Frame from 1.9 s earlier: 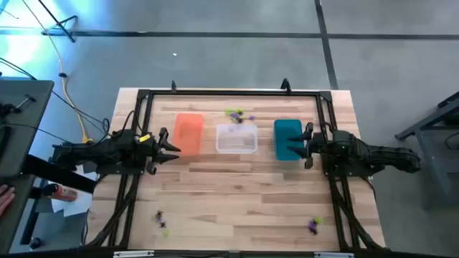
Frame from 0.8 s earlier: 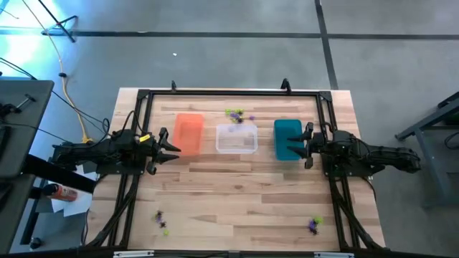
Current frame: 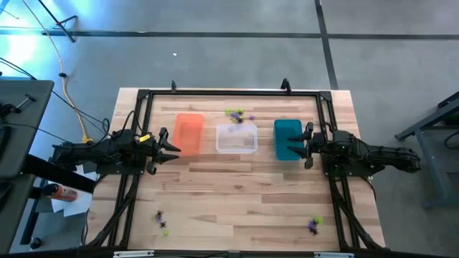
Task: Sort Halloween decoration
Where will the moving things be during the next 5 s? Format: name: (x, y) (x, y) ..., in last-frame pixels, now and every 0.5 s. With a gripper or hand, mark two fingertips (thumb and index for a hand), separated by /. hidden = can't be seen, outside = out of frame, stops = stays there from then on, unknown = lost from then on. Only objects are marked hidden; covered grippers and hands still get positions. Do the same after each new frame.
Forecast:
robot's left gripper: (181, 152)/(179, 157) (181, 152)/(179, 157) (181, 152)/(179, 157) (181, 152)/(179, 157) (181, 152)/(179, 157) (181, 152)/(179, 157) (177, 148)/(175, 153) (173, 132)/(170, 135) (180, 134)/(178, 137) (184, 137)/(183, 140) (184, 137)/(183, 140)
robot's right gripper: (286, 147)/(287, 139) (286, 147)/(287, 139) (286, 147)/(287, 139) (296, 131)/(294, 128) (308, 107)/(305, 108) (291, 110)/(288, 109) (293, 176)/(296, 174) (314, 209)/(319, 205) (318, 221)/(324, 218) (319, 222)/(325, 218) (321, 223)/(326, 218)

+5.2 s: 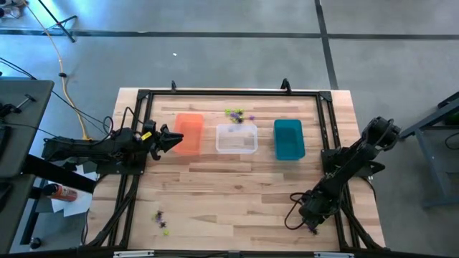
robot's left gripper: (184, 137)/(183, 140) (184, 137)/(183, 140) (184, 135)/(183, 137) (182, 131)/(182, 134) (191, 127)/(191, 132) (208, 125)/(208, 130) (207, 121)/(208, 126) (202, 112)/(202, 117) stops
robot's right gripper: (321, 222)/(326, 217) (324, 219)/(324, 219) (321, 226)/(321, 226) (269, 180)/(269, 180) (241, 144)/(241, 144) (236, 135)/(236, 135) (236, 134)/(236, 134) (236, 134)/(236, 134) (238, 140)/(238, 140) (235, 142)/(241, 139) (234, 136)/(241, 130)

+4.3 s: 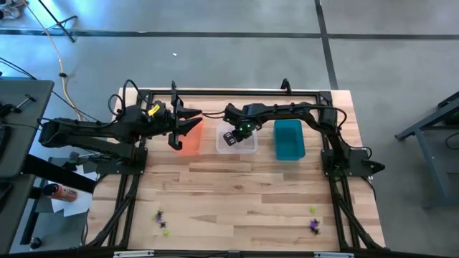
green toy spider: (166, 232) (166, 232) (166, 232) (166, 232) hidden hidden hidden hidden hidden hidden (226, 128)
robot's left gripper: (202, 112)/(202, 118) (202, 113)/(202, 118) (206, 121)/(206, 126) (183, 187)/(182, 192) (169, 228)/(166, 233) (167, 233)/(164, 239) (166, 230)/(163, 235) (166, 230)/(165, 231) (168, 230)/(168, 230) (207, 151)/(207, 151) (226, 128)/(226, 128)
robot's right gripper: (237, 140)/(239, 138) (233, 140)/(240, 135) (246, 124)/(253, 116) (264, 121)/(272, 116) (265, 120)/(273, 115) (265, 119)/(274, 114) (265, 119)/(274, 113) (266, 118)/(274, 112) (266, 117)/(275, 112) (264, 119)/(272, 113) (246, 127)/(248, 117)

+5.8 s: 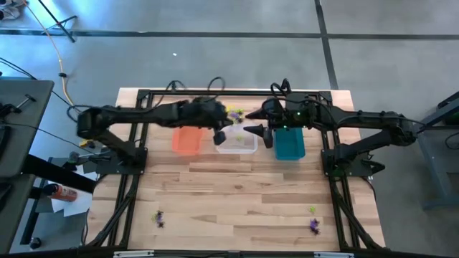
robot's left gripper: (233, 123)/(233, 123) (233, 134)/(233, 134) (232, 136)/(232, 136) (231, 130)/(233, 137) (221, 104)/(225, 110) (202, 101)/(204, 106) (200, 96)/(202, 103) stops
robot's right gripper: (244, 128)/(246, 117) (244, 120)/(248, 109) (244, 119)/(248, 108) (244, 119)/(248, 108) (254, 107)/(259, 99) (243, 111)/(250, 107) (241, 106)/(250, 104) (238, 107)/(246, 107) (241, 109)/(246, 109) (243, 110)/(243, 109) (245, 97)/(245, 97)

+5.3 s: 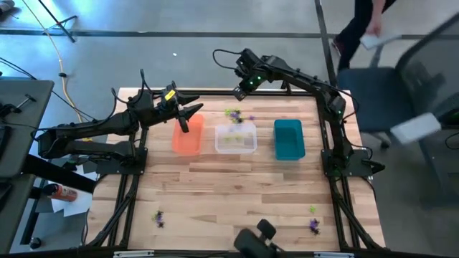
green toy spider: hidden (242, 112) (242, 112) hidden hidden hidden (242, 140) stops
hand on the right: (378, 37)/(368, 39) (402, 95)/(387, 96) (420, 129)/(402, 128) outside (392, 164)/(384, 168) (411, 146)/(408, 153) (397, 65)/(393, 71) (336, 4)/(329, 4) outside outside outside
robot's left gripper: (200, 98)/(203, 105) (203, 107)/(205, 115) stops
robot's right gripper: (242, 90)/(242, 90) (246, 108)/(246, 108) (245, 114)/(245, 114) (245, 132)/(245, 132) (243, 138)/(243, 138) (243, 139)/(244, 137) (246, 135)/(247, 127) (293, 171)/(298, 165) (314, 209)/(324, 205) (311, 212)/(320, 208) (309, 211)/(318, 206)

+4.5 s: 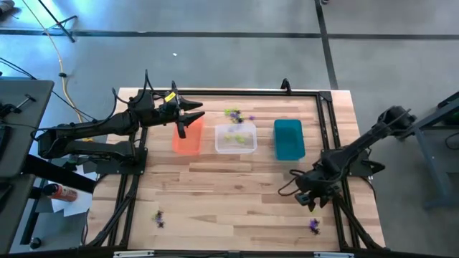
green toy spider: (313, 209) (313, 209) (315, 209) hidden hidden hidden hidden hidden hidden hidden (241, 137)
robot's right gripper: (311, 212)/(320, 208) (309, 211)/(318, 206) (316, 209)/(318, 207) (300, 198)/(300, 198) (257, 156)/(257, 156) (249, 122)/(249, 122) (240, 127)/(240, 127) (243, 133)/(243, 133) (242, 135)/(243, 134) (240, 134)/(245, 127) (240, 112)/(242, 104)

